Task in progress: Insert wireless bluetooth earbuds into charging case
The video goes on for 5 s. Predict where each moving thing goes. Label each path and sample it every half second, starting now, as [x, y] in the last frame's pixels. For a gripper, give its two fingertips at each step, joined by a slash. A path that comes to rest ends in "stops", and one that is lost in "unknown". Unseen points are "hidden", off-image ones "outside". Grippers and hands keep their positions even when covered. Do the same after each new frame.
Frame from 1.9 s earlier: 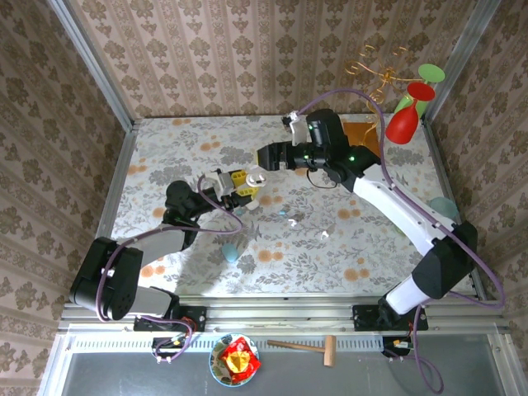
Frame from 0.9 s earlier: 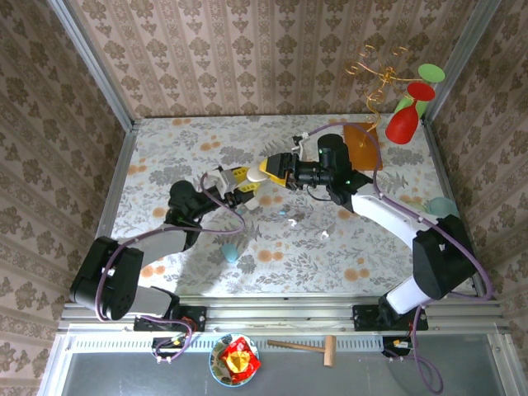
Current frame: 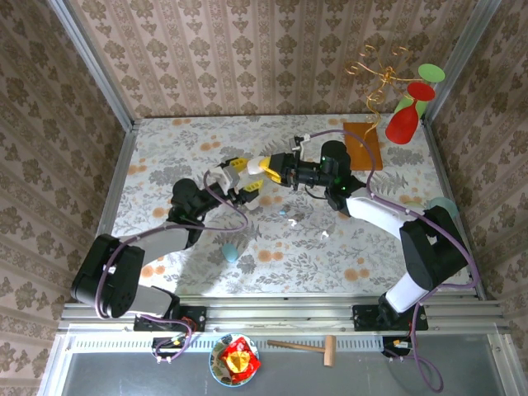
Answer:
rounded white charging case: [256, 167] [270, 169] [279, 173] [286, 172] [286, 172] [286, 172] [286, 172] [286, 172] [286, 172] hidden hidden
robot's left gripper: [252, 162]/[263, 179] [243, 171]/[263, 195] [238, 180]/[259, 202] [211, 174]/[236, 184] [193, 181]/[216, 178] [192, 184]/[216, 180] [192, 185]/[216, 181] [193, 186]/[216, 182] [194, 188]/[217, 184] [214, 186]/[232, 184] [240, 196]/[246, 195]
robot's right gripper: [262, 164]/[263, 168] [275, 168]/[278, 171] [280, 169]/[284, 172] [287, 170]/[306, 176] [257, 209]/[276, 199] [251, 210]/[263, 201] [253, 208]/[260, 201] [247, 209]/[260, 198] [247, 205]/[254, 198] [252, 197]/[258, 188] [249, 197]/[253, 186]

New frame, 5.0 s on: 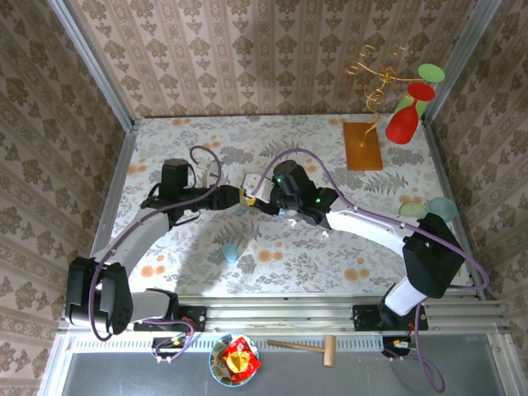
rectangular white charging case: [248, 193] [248, 193] [249, 190] [252, 185] [253, 186] [253, 188] [251, 188] [254, 193] [257, 197] stops
robot's left gripper: [240, 196]/[246, 195] [244, 193]/[247, 193] [245, 191]/[246, 192] [254, 186]/[255, 190] [255, 189]/[256, 193] [253, 192]/[254, 197] [250, 190]/[252, 195] [254, 194]/[256, 198] [255, 198]/[257, 203] stops
robot's right gripper: [249, 198]/[253, 186] [247, 196]/[250, 184] [249, 203]/[256, 181] [258, 194]/[267, 174] [259, 185]/[270, 170] [268, 175]/[282, 158] [304, 187]/[326, 187] [326, 228]/[341, 232] [325, 225]/[336, 232] [321, 228]/[331, 235] [321, 228]/[329, 234]

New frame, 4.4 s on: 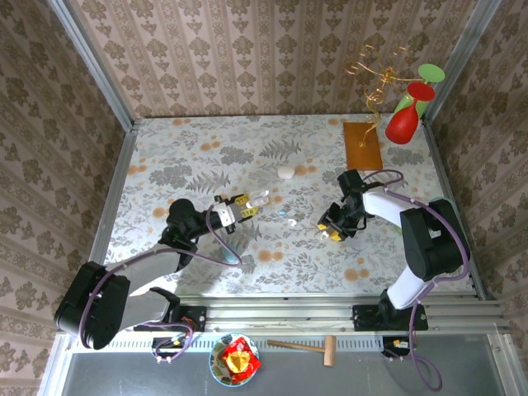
rectangular white charging case: [258, 200] [259, 200] [259, 200] [260, 199] [262, 196] [264, 190] [268, 187] [268, 186] [268, 185] hidden [262, 178]
white earbud: [325, 234] [325, 233] [324, 232] [324, 231] hidden hidden hidden hidden hidden hidden [257, 181]
robot's left gripper: [256, 200]/[258, 205] [256, 200]/[258, 206] [256, 200]/[258, 206] [258, 200]/[260, 205] [261, 198]/[263, 202] [262, 193]/[265, 197] [267, 192]/[269, 196] [269, 189]/[271, 193] [269, 187]/[271, 191] [268, 186]/[271, 189] [261, 183]/[264, 187]
robot's right gripper: [321, 228]/[331, 235] [321, 228]/[329, 234] [323, 230]/[329, 234] [324, 222]/[330, 226] [315, 195]/[322, 198] [310, 186]/[317, 188] [294, 182]/[301, 182] [274, 178]/[280, 178] [266, 181]/[272, 181] [263, 183]/[273, 182] [281, 178]/[299, 176]

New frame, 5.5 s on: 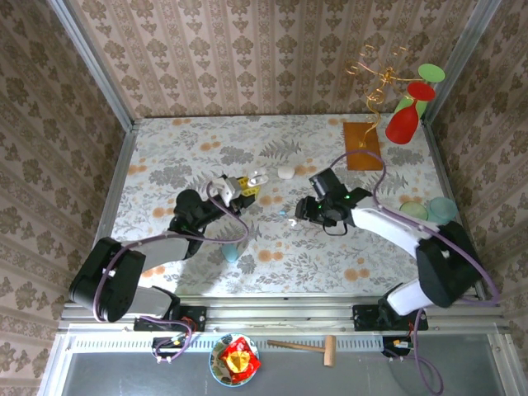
rectangular white charging case: [257, 178] [257, 180] [257, 181] [258, 183] [259, 191] [262, 198] [265, 201] stops
white earbud: [253, 181] [253, 183] [253, 184] [253, 186] [255, 195] [259, 201] [262, 203] stops
white earbud: [292, 222] hidden hidden hidden hidden [280, 209] [276, 203] stops
robot's left gripper: [256, 182]/[259, 186] [255, 184]/[258, 188] [256, 185]/[259, 189] [257, 186]/[259, 190] [258, 196]/[260, 200] [261, 200]/[263, 204] [263, 203]/[265, 207] [265, 205]/[267, 209] stops
robot's right gripper: [299, 213]/[312, 216] [291, 222]/[300, 224] [292, 223]/[297, 224] [295, 222]/[299, 222] [294, 217]/[298, 216] [284, 212]/[289, 212] [279, 205]/[283, 205] [279, 203]/[283, 203] [279, 206]/[284, 206] stops

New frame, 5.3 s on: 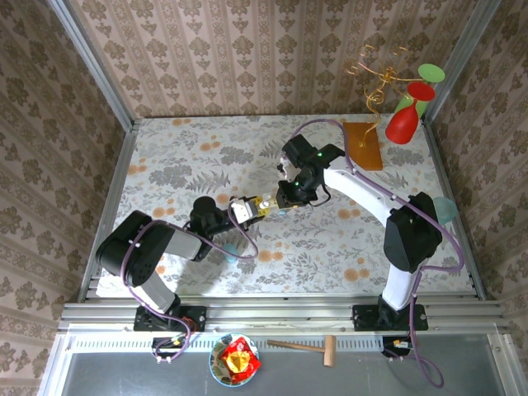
rectangular white charging case: [269, 201] [269, 201] [270, 202] [272, 203] [271, 200] [270, 192] [271, 182] stops
white earbud: [266, 204] [266, 205] [267, 206] [268, 207] [268, 203] [266, 194] [266, 184] stops
white earbud: [276, 203] [276, 203] hidden hidden hidden hidden [280, 187] [279, 184] [277, 181] stops
robot's left gripper: [268, 203]/[270, 207] [269, 203]/[271, 208] [270, 202]/[271, 207] [272, 205]/[274, 209] [272, 204]/[273, 208] [269, 197]/[271, 201] [270, 185]/[272, 189] stops
robot's right gripper: [281, 206]/[286, 205] [282, 206]/[286, 205] [282, 205]/[286, 205] [281, 203]/[285, 202] [278, 203]/[287, 201] [291, 197]/[307, 195] [294, 187]/[306, 189] [284, 188]/[294, 190] [282, 183]/[293, 186] stops

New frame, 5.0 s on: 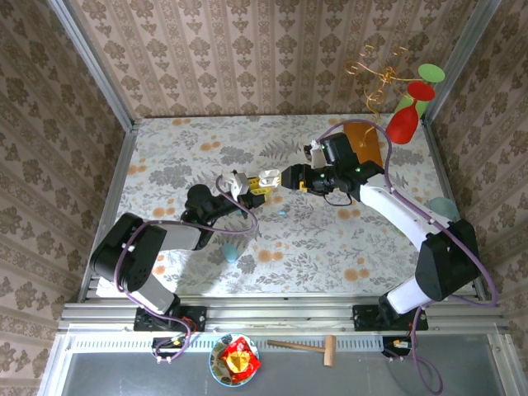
rectangular white charging case: [269, 178] [270, 178] [265, 178] [261, 177] [259, 177] [258, 179] [255, 180] [248, 180] stops
white earbud: [264, 181] [265, 181] [261, 180] [257, 180] [254, 181] [254, 182] [251, 183] [244, 183] stops
white earbud: [276, 181] [279, 191] [289, 204] [299, 216] [302, 221] stops
robot's left gripper: [269, 184]/[272, 188] [270, 183]/[272, 187] [265, 179]/[267, 183] [259, 180]/[262, 184] [258, 184]/[261, 188] [258, 184]/[261, 188] [249, 185]/[252, 188] stops
robot's right gripper: [280, 182]/[296, 185] [282, 186]/[299, 186] [290, 187]/[307, 189] [311, 207]/[323, 210] [303, 222]/[310, 224] [300, 218]/[306, 221] [296, 213]/[306, 213] [296, 218]/[306, 217] stops

